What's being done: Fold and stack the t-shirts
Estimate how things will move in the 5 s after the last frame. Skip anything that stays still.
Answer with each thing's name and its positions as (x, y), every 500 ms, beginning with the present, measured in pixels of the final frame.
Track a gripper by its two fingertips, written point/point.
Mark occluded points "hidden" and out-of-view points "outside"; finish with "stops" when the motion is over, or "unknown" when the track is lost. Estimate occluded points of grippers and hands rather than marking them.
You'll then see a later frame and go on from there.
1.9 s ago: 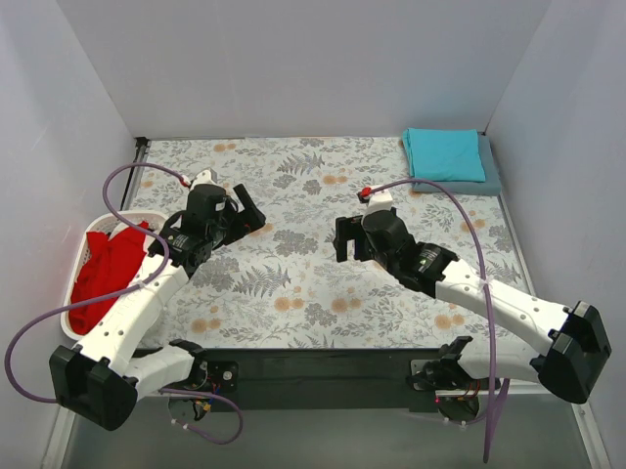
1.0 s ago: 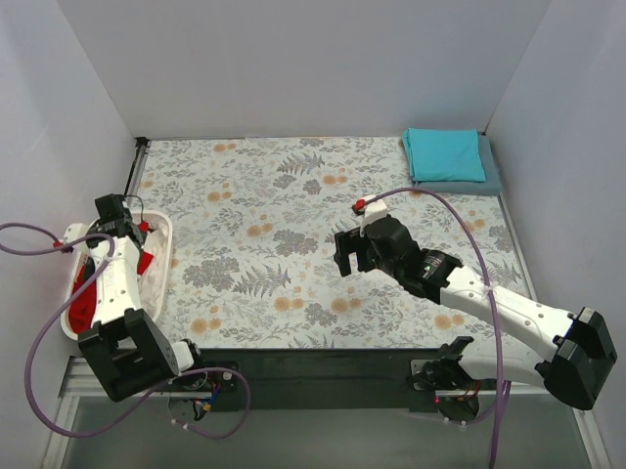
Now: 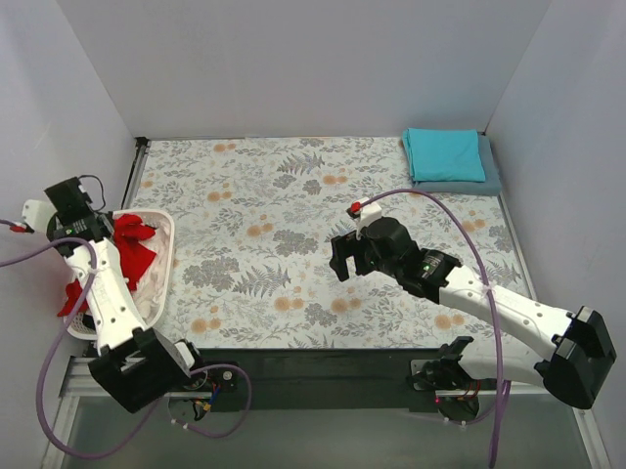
red t-shirt: (111, 262) (138, 177) (294, 208) (323, 233) (324, 234) (321, 231) (339, 220) (360, 217) (360, 217) (359, 216) (341, 207)
robot's left gripper: (102, 232)/(103, 229) (126, 125)/(128, 122) (298, 177)/(303, 175) (272, 233)/(290, 222) (276, 249)/(290, 240) (283, 262)/(296, 254) (287, 262)/(301, 253) (318, 256)/(331, 248) (339, 258)/(360, 249) (363, 250)/(367, 248) (303, 195)/(305, 194)
robot's right gripper: (331, 262)/(358, 248) (334, 256)/(362, 242) (355, 236)/(388, 227) (348, 246)/(379, 238) (332, 252)/(357, 244) (338, 241)/(339, 241) (380, 167)/(380, 167) (394, 174)/(394, 174) (393, 177)/(393, 177) (395, 181)/(395, 181) (404, 180)/(404, 180)

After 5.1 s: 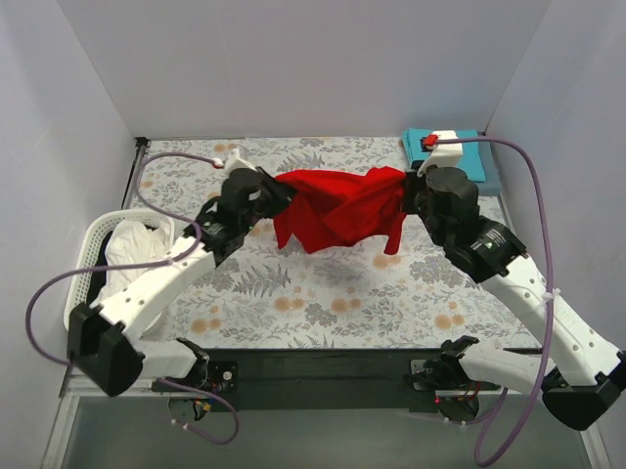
red t-shirt: (338, 206) (283, 218) (285, 229) (284, 229) (283, 227) (274, 213) (267, 190) (287, 182) (308, 205) stops
robot's left gripper: (294, 191)/(296, 189) (273, 168)/(276, 167) (272, 186)/(274, 184) (269, 186)/(271, 184) (266, 188)/(268, 186) (236, 174)/(238, 172) (184, 145)/(186, 142) (209, 114)/(211, 112) (250, 199)/(265, 187) (233, 252)/(244, 240) (238, 265)/(249, 254)
robot's right gripper: (406, 180)/(406, 180) (399, 196)/(427, 198) (336, 240)/(355, 232) (306, 300)/(320, 285) (316, 295)/(316, 295) (344, 195)/(344, 195) (383, 158)/(383, 158) (402, 152)/(402, 152) (389, 235)/(389, 235) (392, 242)/(392, 242) (393, 241)/(393, 241)

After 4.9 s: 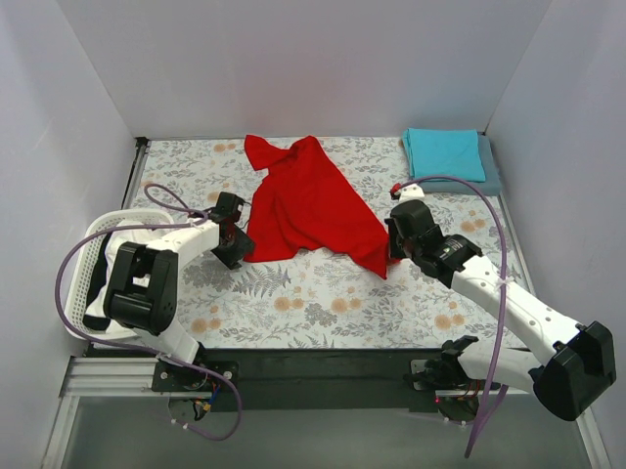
red t-shirt: (308, 205) (297, 205) (287, 207) (284, 201) (310, 175) (305, 216) (297, 178) (320, 104) (325, 173) (323, 203) (323, 207)
robot's left gripper: (240, 265)/(250, 254) (233, 243)/(234, 242) (177, 211)/(178, 209) (189, 185)/(190, 183) (144, 104)/(145, 102) (145, 89)/(146, 87) (200, 96)/(200, 94) (168, 53)/(168, 51) (215, 219)/(216, 217) (211, 240)/(212, 238) (211, 245)/(212, 243)
robot's right gripper: (393, 241)/(393, 241) (391, 239)/(391, 239) (350, 296)/(350, 296) (375, 209)/(375, 209) (460, 127)/(460, 127) (493, 95)/(493, 95) (372, 71)/(372, 71) outside (403, 248)/(403, 248) (398, 294)/(398, 294) (376, 312)/(390, 314)

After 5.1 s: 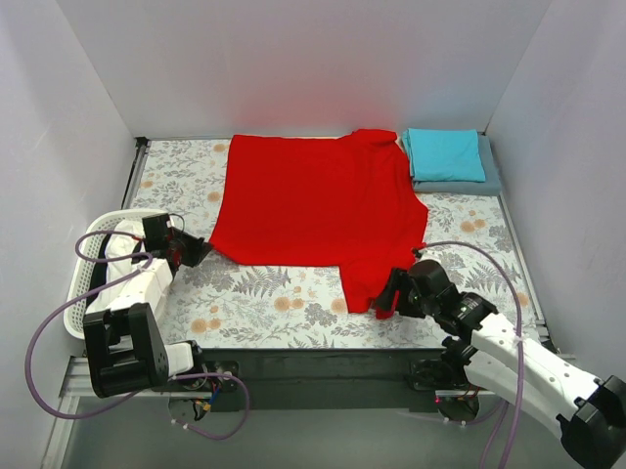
red t-shirt: (324, 208) (324, 208) (324, 208) (323, 209) (316, 214) (312, 218) (311, 219) (311, 219) (313, 222) (317, 227) (317, 227)
robot's left gripper: (211, 246)/(212, 244) (211, 245)/(211, 243) (211, 248)/(212, 246) (208, 253)/(209, 251) (196, 266)/(197, 263) (190, 275)/(191, 273) (187, 276)/(188, 273) (188, 275)/(189, 273) (191, 274)/(192, 272) stops
robot's right gripper: (376, 300)/(396, 304) (419, 255)/(438, 264) (411, 256)/(422, 261) (415, 266)/(415, 266) (419, 271)/(423, 273) (410, 265)/(419, 269) (406, 263)/(414, 267) (397, 263)/(404, 266) (412, 271)/(412, 271) (416, 257)/(432, 265) (418, 232)/(428, 238)

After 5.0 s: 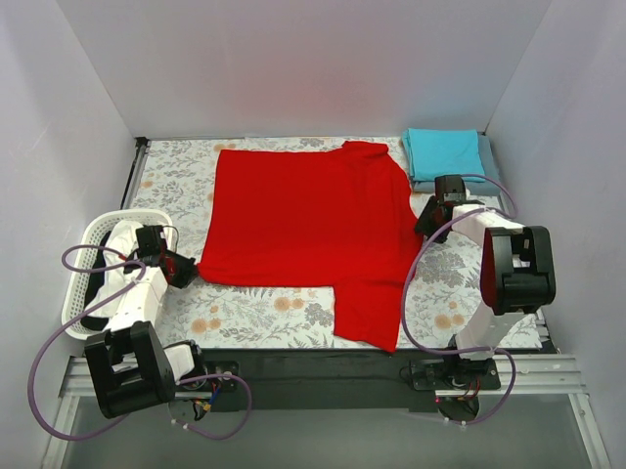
robot's left gripper: (196, 274)/(197, 272) (197, 272)/(198, 270) (198, 272)/(199, 270) (200, 270)/(201, 268) (200, 270)/(201, 268) (201, 270)/(202, 268) (201, 269)/(202, 267) (206, 272)/(207, 270) (212, 278)/(213, 276) (208, 260)/(209, 258) (209, 254)/(210, 251)
robot's right gripper: (418, 232)/(428, 237) (432, 237)/(432, 237) (428, 237)/(445, 247) (385, 298)/(403, 302) (387, 338)/(406, 340) (387, 343)/(403, 345) (388, 351)/(388, 351) (397, 336)/(397, 336) (402, 330)/(402, 330) (397, 291)/(397, 291) (402, 248)/(402, 248)

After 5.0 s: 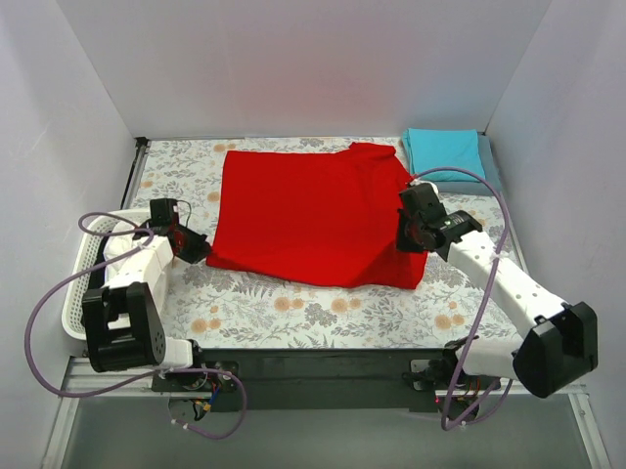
red t-shirt: (320, 215) (320, 210) (320, 206) (320, 203) stops
robot's left gripper: (209, 252)/(210, 250) (212, 238)/(213, 236) (212, 230)/(213, 228) (213, 224)/(213, 222) (215, 221)/(216, 219) (216, 217)/(216, 216) (216, 216)/(217, 214) (210, 218)/(218, 199) (202, 243)/(212, 223) (212, 257)/(222, 240) (214, 256)/(221, 241)
robot's right gripper: (401, 245)/(401, 245) (400, 223)/(400, 223) (405, 207)/(405, 207) (413, 199)/(413, 199) (412, 200)/(412, 200) (412, 196)/(412, 196) (411, 195)/(411, 195) (396, 182)/(416, 187) (410, 220)/(424, 224) (407, 246)/(417, 249) (407, 246)/(415, 249)

